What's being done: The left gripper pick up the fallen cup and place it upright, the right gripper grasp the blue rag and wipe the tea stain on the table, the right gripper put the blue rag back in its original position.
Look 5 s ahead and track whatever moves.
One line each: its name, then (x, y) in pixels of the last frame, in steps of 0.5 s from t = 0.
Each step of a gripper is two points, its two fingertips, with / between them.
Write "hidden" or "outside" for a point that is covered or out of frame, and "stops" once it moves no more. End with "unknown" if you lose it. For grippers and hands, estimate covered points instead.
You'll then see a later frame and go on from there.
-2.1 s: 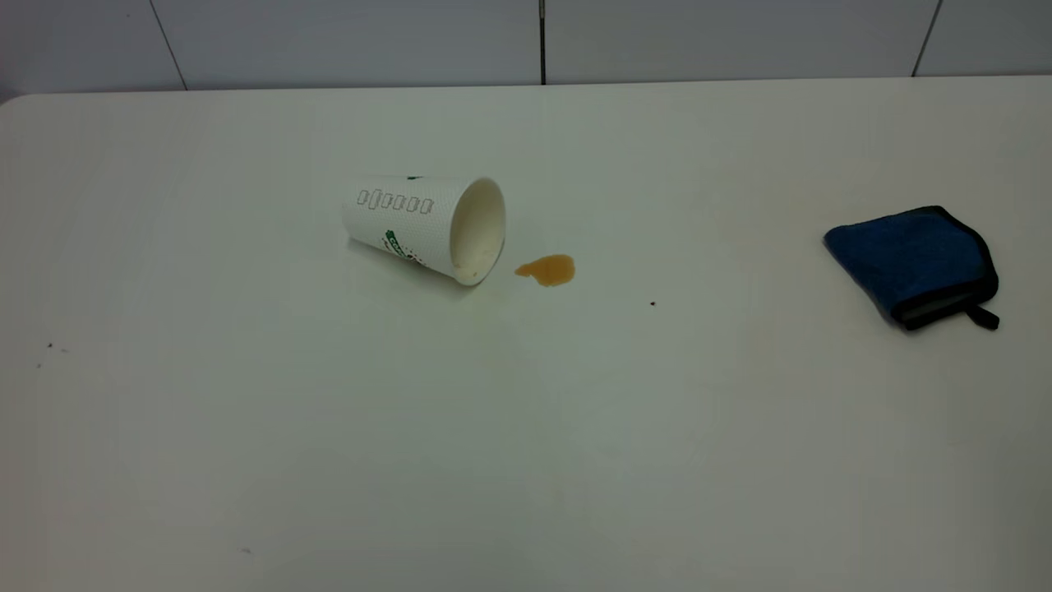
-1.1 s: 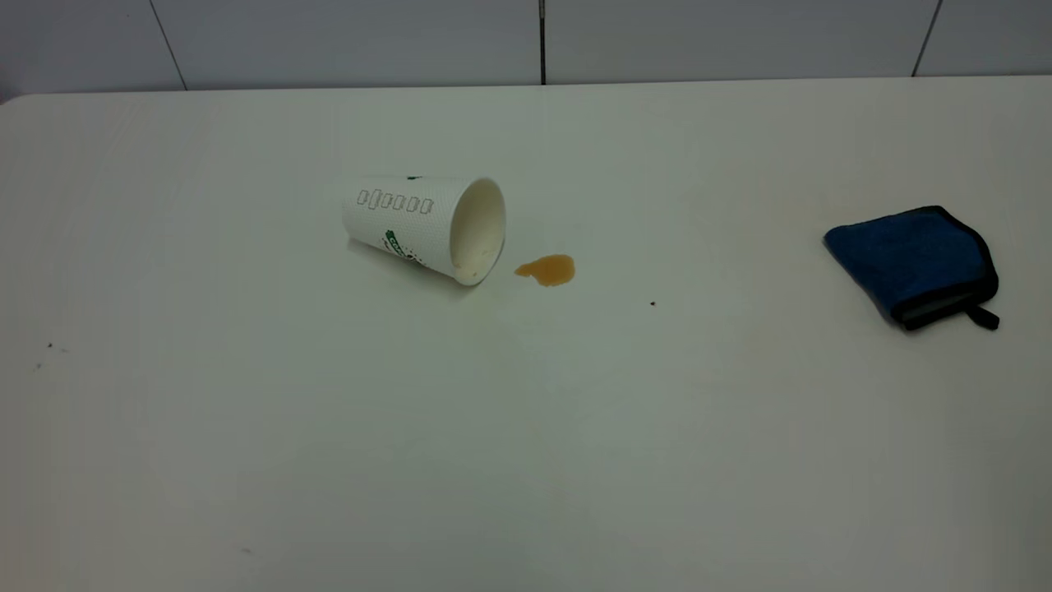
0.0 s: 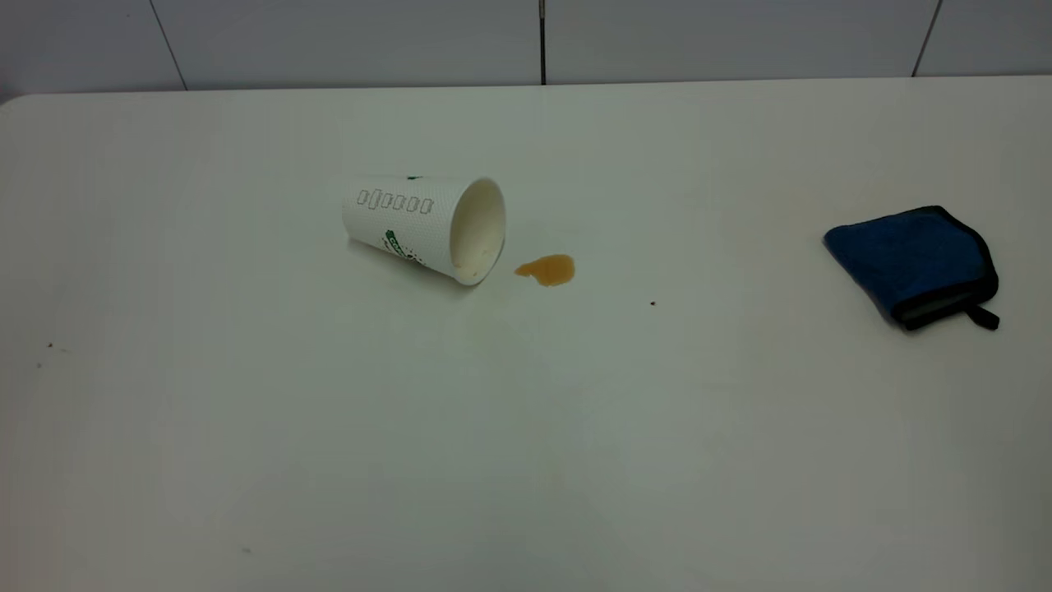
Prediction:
robot's left gripper: outside outside (404, 36)/(463, 69) (562, 109)/(613, 134) (583, 9)/(626, 31) (387, 55)/(437, 90) (512, 160)/(558, 208) (455, 126)/(504, 176) (447, 173)/(494, 222) (418, 166)/(464, 216) (397, 150)/(443, 202)

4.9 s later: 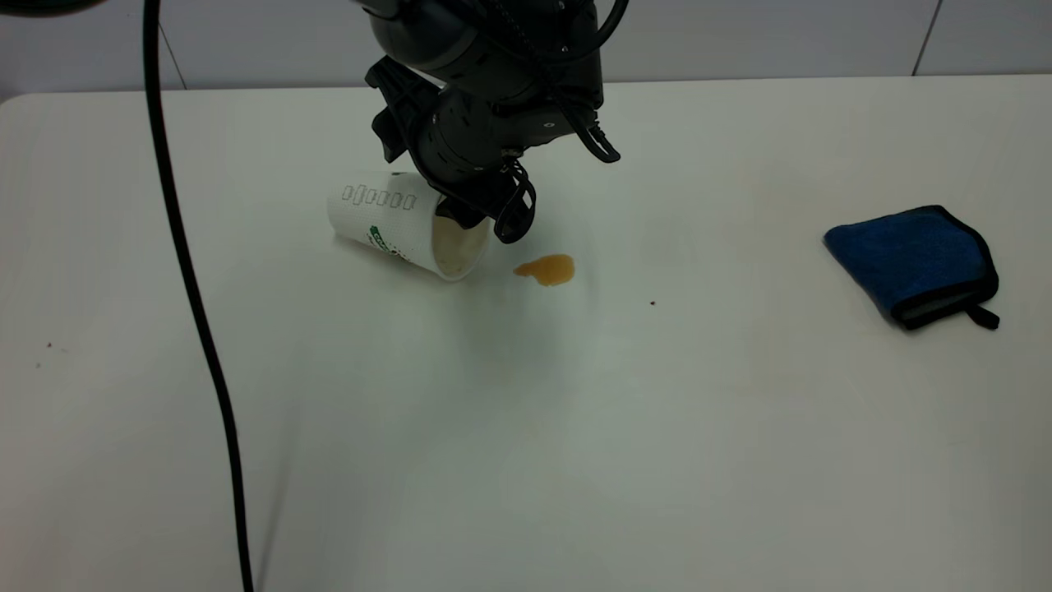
white paper cup: (411, 224) (409, 215) (404, 190) (379, 175) (390, 178) (393, 206) stops
robot's left gripper: (397, 150)/(443, 202) (393, 164)/(433, 211) (377, 147)/(378, 148) (314, 135)/(314, 135) (351, 169)/(351, 169) (345, 177)/(364, 180) (310, 69)/(372, 77) outside outside outside outside

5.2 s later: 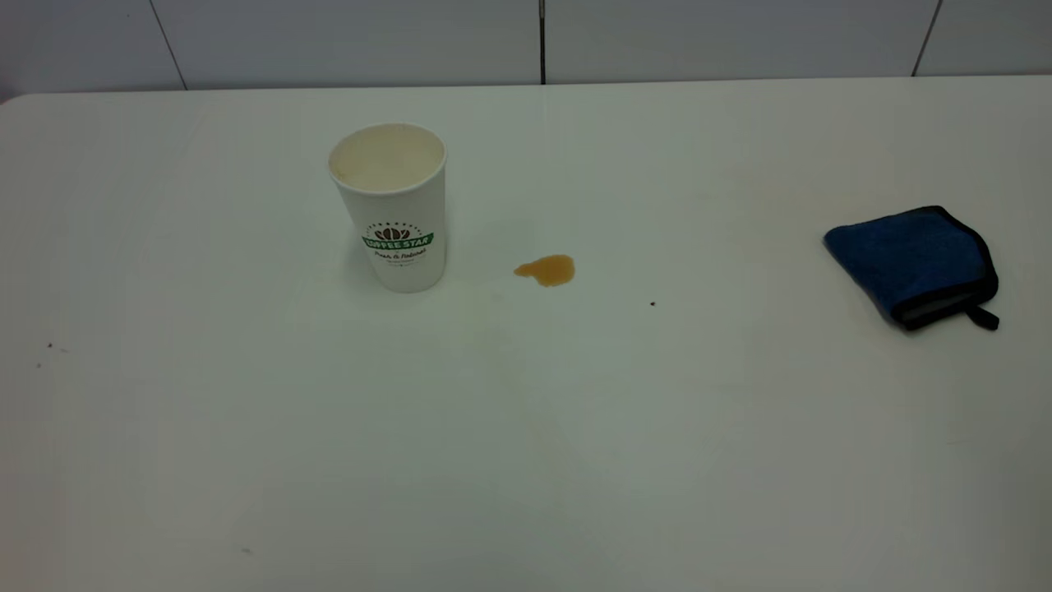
blue rag with black trim: (916, 265) (916, 265) (916, 265) (916, 265) (916, 265) (890, 261) (856, 255) (822, 250) (625, 244) (599, 256) (627, 272)
robot's right gripper: outside outside outside outside (875, 237)/(939, 219) (880, 224)/(933, 206) (901, 278)/(953, 261) (851, 251)/(854, 249) (598, 210)/(600, 208) (552, 303)/(554, 301) (642, 246)/(645, 243)

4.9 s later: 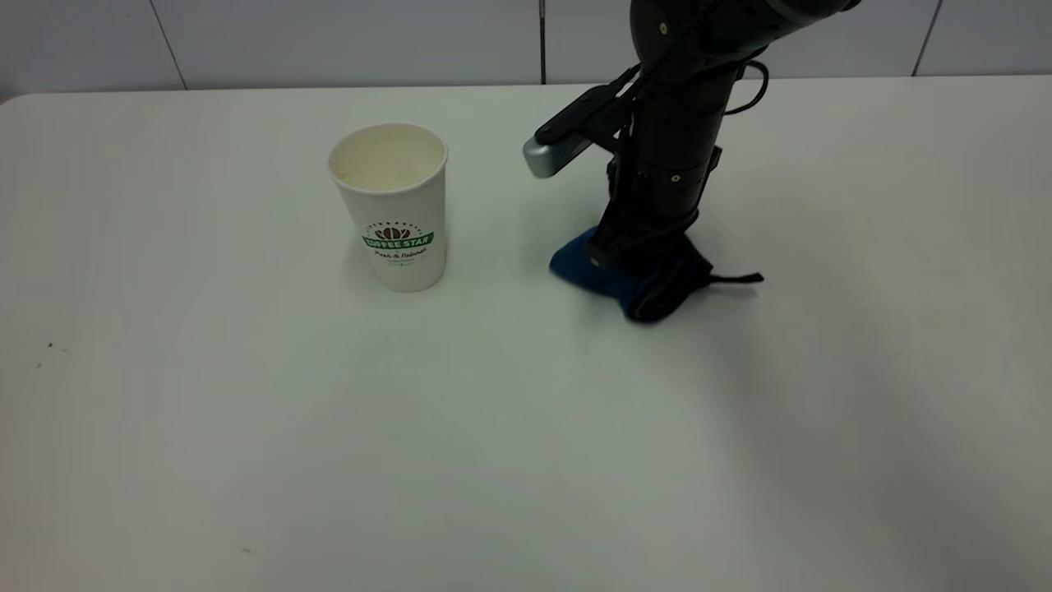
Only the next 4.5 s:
blue rag with black trim: (636, 270) (581, 284) (706, 300) (845, 241) stops
robot's right gripper: (637, 275)/(639, 272) (583, 275)/(585, 273) (728, 293)/(731, 291) (846, 244)/(853, 242) (852, 174)/(925, 159) outside outside outside outside outside

